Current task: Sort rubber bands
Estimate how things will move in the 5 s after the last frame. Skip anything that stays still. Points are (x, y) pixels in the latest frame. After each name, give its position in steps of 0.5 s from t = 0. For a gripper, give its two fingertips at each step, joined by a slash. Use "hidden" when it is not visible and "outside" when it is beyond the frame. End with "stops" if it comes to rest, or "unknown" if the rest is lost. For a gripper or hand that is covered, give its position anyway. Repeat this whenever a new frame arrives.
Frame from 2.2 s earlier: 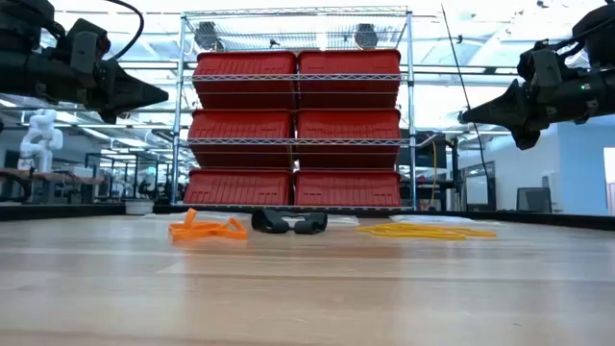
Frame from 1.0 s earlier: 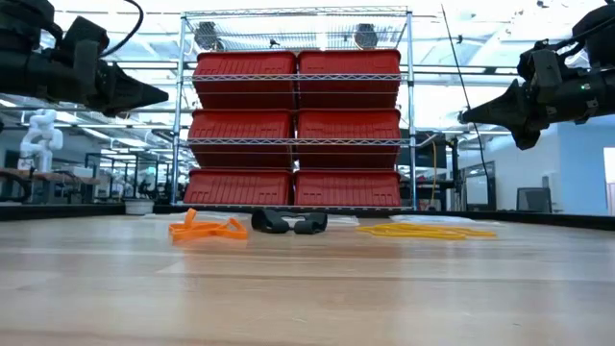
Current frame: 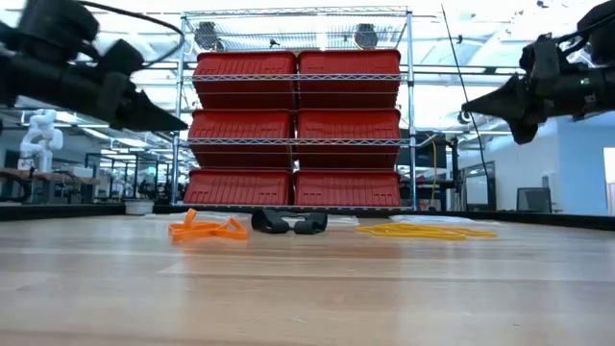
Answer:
robot's left gripper: (195, 137)/(195, 137) (265, 175)/(265, 177) (268, 208)/(266, 215) (265, 222)/(264, 225) (288, 185)/(288, 186) (275, 215)/(274, 219) (273, 212)/(273, 217) (273, 218)/(272, 222) (274, 211)/(274, 211) (267, 193)/(267, 194) (268, 204)/(263, 210)
robot's right gripper: (461, 100)/(461, 100) (461, 91)/(461, 91) (461, 92)/(461, 92) (462, 91)/(462, 91) (465, 63)/(465, 63) (462, 71)/(462, 71) (462, 71)/(462, 71) (462, 71)/(462, 71) (462, 66)/(462, 66) (460, 68)/(460, 68) (457, 73)/(457, 73)

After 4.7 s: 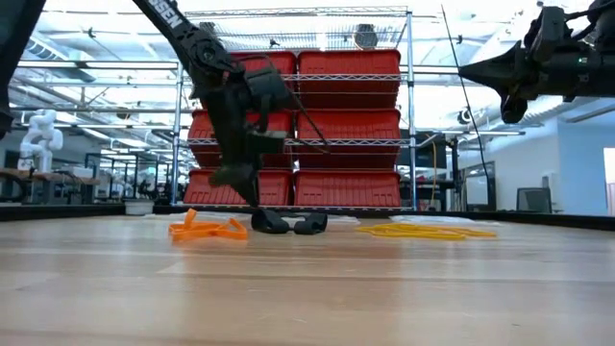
clear zip bag: (310, 220) (310, 220) (310, 216) (315, 218) (316, 219) (316, 219) (316, 219) (315, 218) (312, 215) (307, 208) (305, 204)
robot's left gripper: (260, 200)/(258, 204) (265, 213)/(259, 220) (262, 228)/(262, 229) (264, 209)/(264, 209) (274, 178)/(274, 178) (293, 195)/(290, 202) (285, 218)/(280, 226) (280, 233)/(279, 233) (289, 196)/(289, 196) (285, 174)/(285, 174) (284, 126)/(284, 126)
robot's right gripper: (458, 73)/(458, 73) (457, 71)/(457, 71) (458, 67)/(458, 67) (458, 67)/(458, 67) (446, 85)/(446, 85) (427, 90)/(427, 90) (425, 88)/(425, 88) (425, 88)/(425, 88) (425, 88)/(425, 88) (425, 99)/(425, 99) (402, 104)/(403, 109)

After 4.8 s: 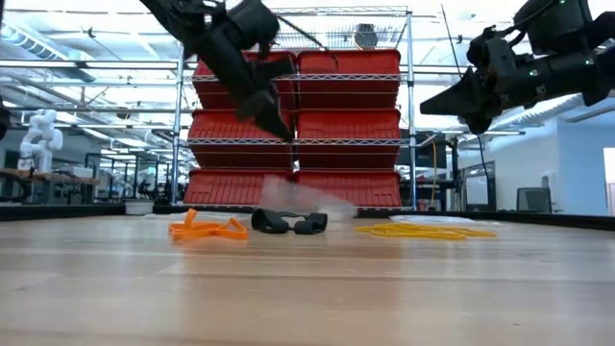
clear zip bag: (305, 201) (306, 209) (307, 217) (307, 219) (307, 219) (307, 219) (299, 182) (307, 170) (308, 169) (317, 151) (327, 127)
robot's left gripper: (290, 131)/(290, 131) (273, 141)/(273, 141) (269, 155)/(269, 155) (285, 187)/(285, 189) (284, 227)/(285, 233) (281, 221)/(281, 221) (280, 147)/(280, 147) (281, 126)/(281, 126) (282, 124)/(282, 124) (286, 119)/(286, 119) (278, 68)/(278, 64)
robot's right gripper: (417, 106)/(417, 110) (366, 141)/(367, 141) (332, 199)/(332, 193) (373, 190)/(372, 186) (389, 190)/(388, 185) (388, 190)/(386, 186) (377, 134)/(376, 134) (331, 93)/(333, 94) (300, 131)/(301, 129) (302, 126)/(302, 126) (323, 94)/(323, 94)

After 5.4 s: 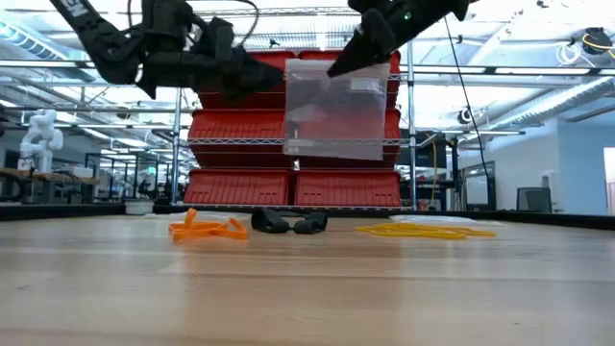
clear zip bag: (335, 109) (335, 104) (337, 103) (337, 102) (337, 103) (337, 103) (337, 109) (336, 117) (336, 122) (335, 126) (332, 130)
robot's left gripper: (287, 83)/(288, 77) (294, 79)/(294, 73) (291, 74)/(290, 68) (290, 69)/(287, 62) (291, 73)/(291, 67) (294, 62)/(294, 62) (294, 73)/(294, 73) (295, 76)/(295, 76) (295, 77)/(295, 77) (294, 80)/(294, 80) (292, 86)/(292, 86)
robot's right gripper: (327, 72)/(327, 72) (326, 70)/(326, 70) (329, 66)/(329, 66) (329, 67)/(329, 67) (329, 66)/(329, 66) (329, 66)/(329, 66) (320, 44)/(321, 48) (294, 58)/(297, 63) (292, 69)/(293, 69) (311, 76)/(311, 77) (350, 94)/(350, 94)

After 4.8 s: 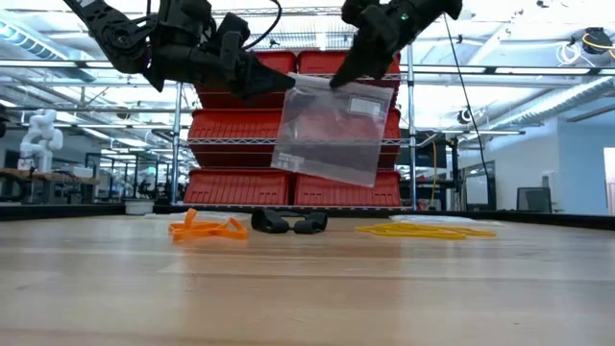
clear zip bag: (332, 130) (332, 131) (332, 133) (331, 134) (325, 136) (323, 139) (323, 140) (319, 143) (314, 147) (313, 151) (312, 155)
robot's left gripper: (293, 84)/(293, 84) (292, 87)/(292, 87) (291, 90)/(291, 90) (291, 88)/(291, 88) (291, 89)/(291, 89) (291, 89)/(291, 89) (291, 89)/(291, 89) (291, 89)/(291, 89) (291, 90)/(291, 90) (291, 93)/(291, 93) (291, 102)/(291, 102)
robot's right gripper: (335, 89)/(335, 89) (370, 100)/(370, 100) (392, 92)/(393, 94) (339, 66)/(339, 67) (324, 86)/(324, 86) (327, 88)/(327, 88) (327, 88)/(327, 88) (326, 91)/(326, 91) (322, 102)/(322, 102) (322, 109)/(322, 109) (312, 114)/(312, 114)

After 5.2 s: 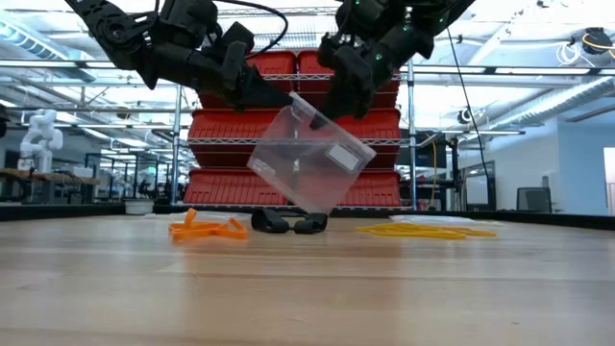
clear zip bag: (311, 157) (304, 159) (307, 154) (300, 150) (292, 138) (295, 138) (341, 151) (345, 155) stops
yellow rubber band: (448, 231) (448, 231) (448, 231) (448, 231) (448, 231) (448, 231) (448, 231) (448, 231) (448, 231) (448, 230) (445, 214)
robot's left gripper: (292, 102)/(292, 102) (293, 106)/(293, 106) (300, 100)/(300, 100) (303, 93)/(303, 93) (306, 85)/(306, 85) (304, 89)/(304, 89) (306, 118)/(306, 118) (304, 115)/(304, 115) (304, 108)/(304, 108) stops
robot's right gripper: (311, 127)/(311, 127) (307, 133)/(307, 133) (304, 138)/(306, 142) (302, 137)/(302, 137) (294, 126)/(296, 128) (300, 116)/(305, 124) (334, 86)/(336, 96) (424, 139)/(425, 149) (440, 206)/(448, 208) (434, 239)/(440, 237) (432, 211)/(432, 211)

